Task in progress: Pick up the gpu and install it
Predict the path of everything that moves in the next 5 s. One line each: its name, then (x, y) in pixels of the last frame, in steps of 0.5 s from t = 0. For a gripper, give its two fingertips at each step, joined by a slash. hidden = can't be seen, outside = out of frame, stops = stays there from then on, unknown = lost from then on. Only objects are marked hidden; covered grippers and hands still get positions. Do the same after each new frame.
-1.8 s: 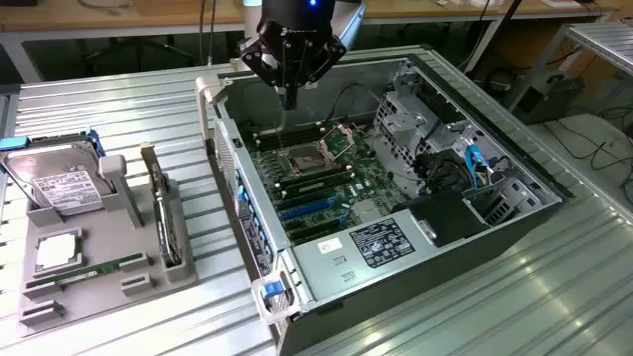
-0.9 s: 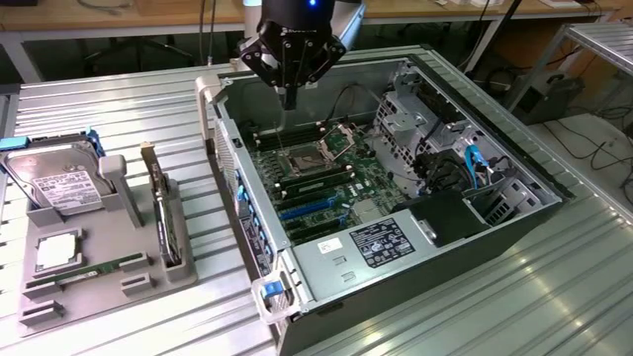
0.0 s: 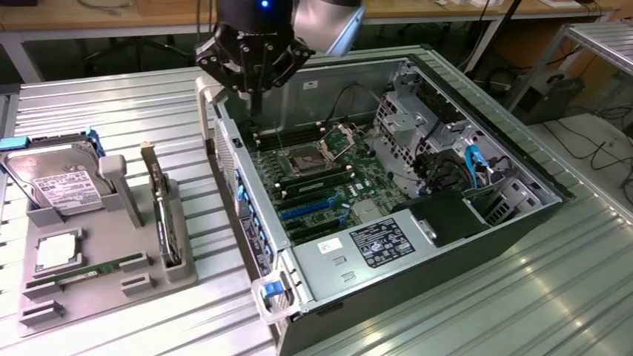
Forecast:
gripper: (256, 112)/(255, 112) (232, 117)/(232, 117) (211, 121)/(210, 122) (189, 127)/(189, 127) (163, 135)/(163, 135) (141, 144)/(141, 144) (135, 147)/(134, 148) (135, 147)/(134, 148) (135, 147)/(134, 148) (136, 150)/(135, 150) (144, 156)/(135, 157)

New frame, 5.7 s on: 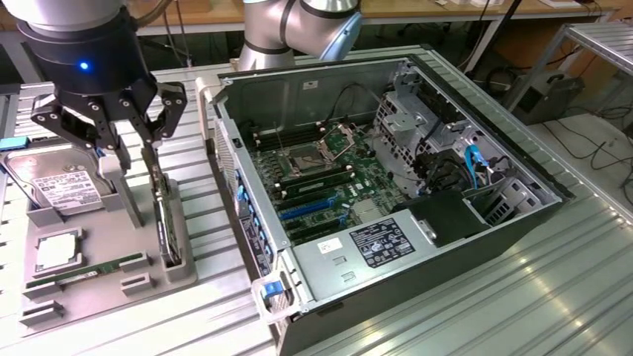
gripper: (154, 162)/(131, 166) (156, 168)/(133, 172) (156, 174)/(133, 179) (153, 183)/(131, 188) (156, 190)/(134, 195) (159, 196)/(138, 201) (160, 198)/(139, 202) (161, 199)/(139, 204) (163, 202)/(142, 206) stops

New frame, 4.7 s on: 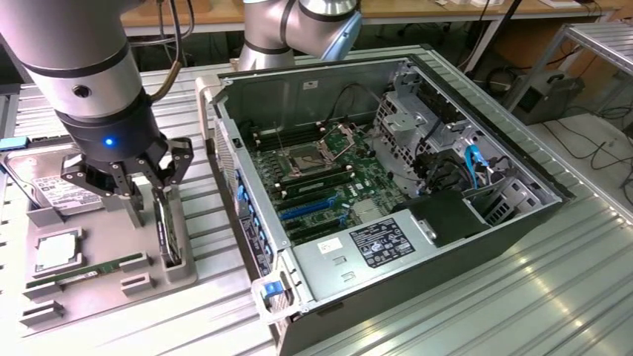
gripper: (165, 202)/(144, 206) (165, 203)/(144, 207) (166, 205)/(146, 209) (168, 209)/(148, 214) (170, 212)/(150, 216) (171, 214)/(151, 219) (171, 216)/(152, 220) stops

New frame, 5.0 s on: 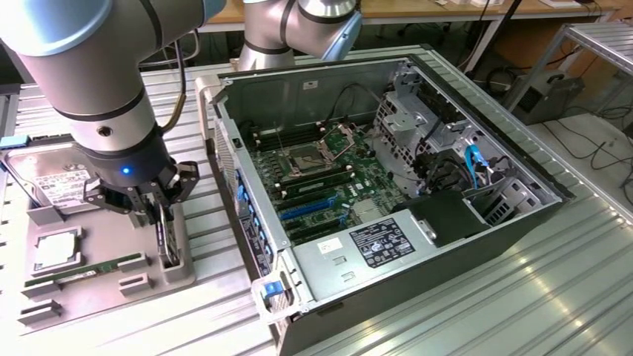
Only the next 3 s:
graphics card: (160, 208) (161, 207) (161, 206) (161, 204) (160, 201) (158, 197) (156, 195)
gripper: (169, 218)/(157, 221) (169, 218)/(157, 221) (168, 218)/(156, 221) (169, 217)/(157, 221) (169, 215)/(157, 219) (168, 210)/(156, 214) (165, 202)/(153, 205)

